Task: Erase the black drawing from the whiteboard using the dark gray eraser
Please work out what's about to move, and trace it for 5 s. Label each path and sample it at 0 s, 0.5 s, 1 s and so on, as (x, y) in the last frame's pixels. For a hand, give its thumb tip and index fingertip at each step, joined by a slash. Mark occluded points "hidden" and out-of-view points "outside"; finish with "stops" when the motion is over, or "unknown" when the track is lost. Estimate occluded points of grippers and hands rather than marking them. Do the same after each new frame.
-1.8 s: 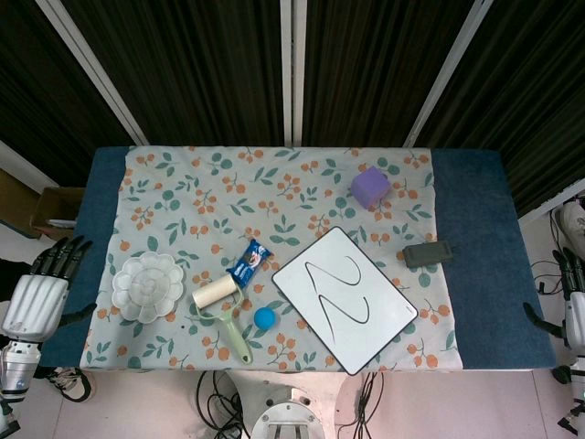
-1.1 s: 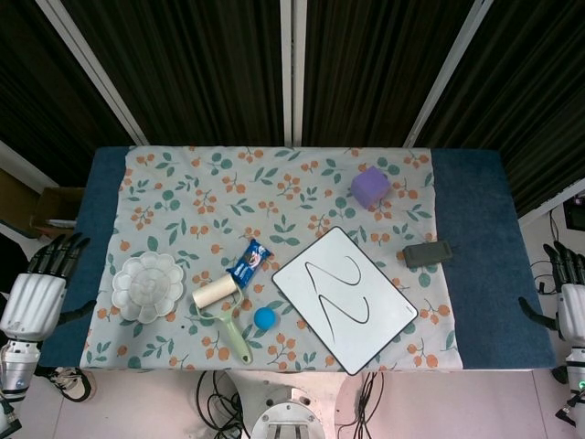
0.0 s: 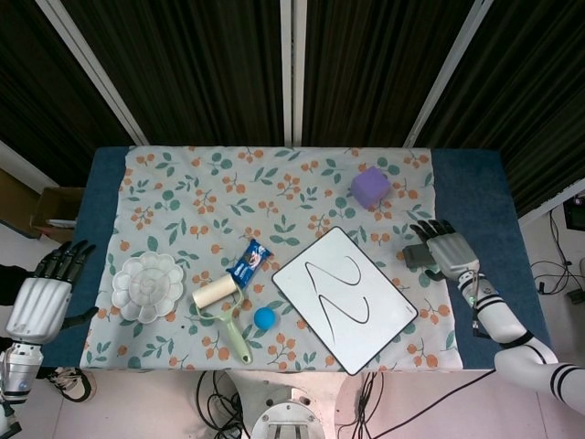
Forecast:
dark gray eraser: (427, 254) (427, 254) (427, 254) (428, 255) (428, 254) (428, 252) (400, 269) (373, 304) (360, 333) (348, 325) (335, 308)
left robot hand: (97, 309)/(94, 246) (96, 308)/(92, 245) (97, 309)/(94, 246) (99, 309)/(96, 247) (98, 309)/(95, 246) (97, 309)/(95, 246) (96, 309)/(93, 246) (94, 309)/(90, 247) (92, 311)/(87, 248) (91, 311)/(86, 248) (87, 310)/(80, 247)
right robot hand: (426, 272)/(411, 226) (420, 268)/(406, 229) (421, 267)/(408, 235) (423, 267)/(414, 241) (424, 266)/(416, 241) (424, 265)/(416, 239) (398, 281)/(387, 257) (375, 316)/(358, 293) (365, 345)/(344, 324) (353, 338)/(330, 316) (339, 321)/(316, 299)

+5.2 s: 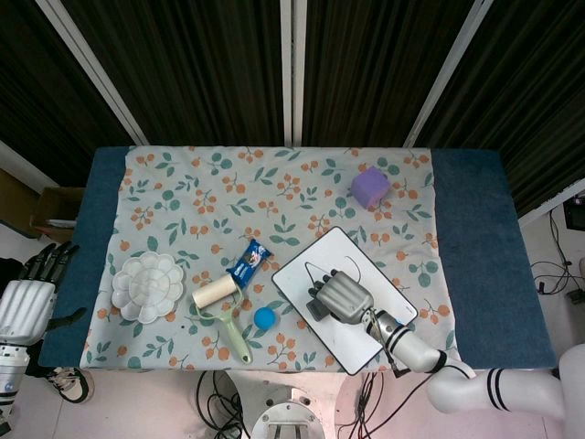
dark gray eraser: (329, 301) (318, 278) (325, 252) (338, 265) (355, 292) (366, 318) (354, 329) (334, 320) (333, 315) (350, 337) (345, 319)
right robot hand: (334, 314)/(311, 293) (321, 291)/(299, 267) (327, 266)/(309, 241) (339, 277)/(321, 253) (357, 305)/(338, 281) (369, 330)/(348, 307) (358, 341)/(335, 320) (338, 331)/(314, 313) (338, 327)/(314, 310) (356, 349)/(329, 330) (349, 331)/(326, 311)

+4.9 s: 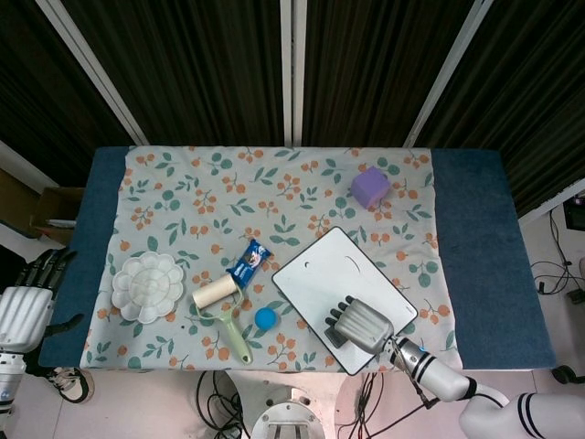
dark gray eraser: (347, 327) (337, 285) (323, 253) (307, 256) (320, 272) (348, 279) (360, 279) (342, 263) (332, 253) (343, 273) (368, 305)
left robot hand: (82, 316)/(76, 252) (76, 315)/(69, 251) (71, 314)/(64, 250) (70, 314)/(62, 250) (76, 315)/(68, 251) (80, 314)/(74, 251) (83, 314)/(79, 251) (80, 314)/(75, 251) (80, 315)/(75, 252) (87, 318)/(84, 254) (89, 318)/(86, 254)
right robot hand: (352, 339)/(327, 320) (339, 297)/(319, 274) (324, 266)/(305, 241) (309, 269)/(288, 244) (323, 284)/(301, 262) (350, 292)/(330, 267) (360, 292)/(343, 266) (341, 275)/(325, 250) (331, 266)/(315, 242) (342, 285)/(326, 261) (369, 317)/(352, 294)

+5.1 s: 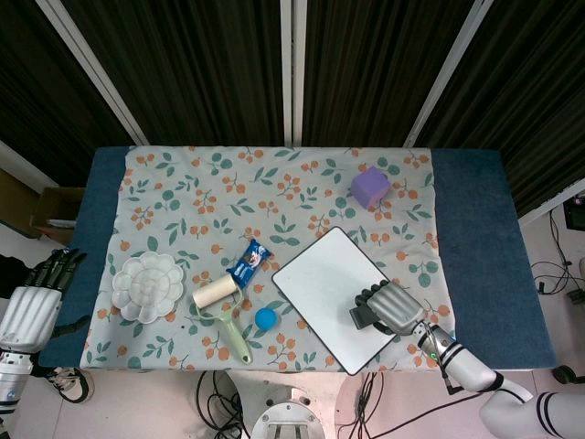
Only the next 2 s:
dark gray eraser: (374, 312) (388, 267) (416, 238) (420, 248) (418, 251)
right robot hand: (375, 324)/(357, 300) (387, 280)/(374, 254) (411, 252)/(403, 225) (416, 261)/(407, 224) (417, 265)/(404, 211)

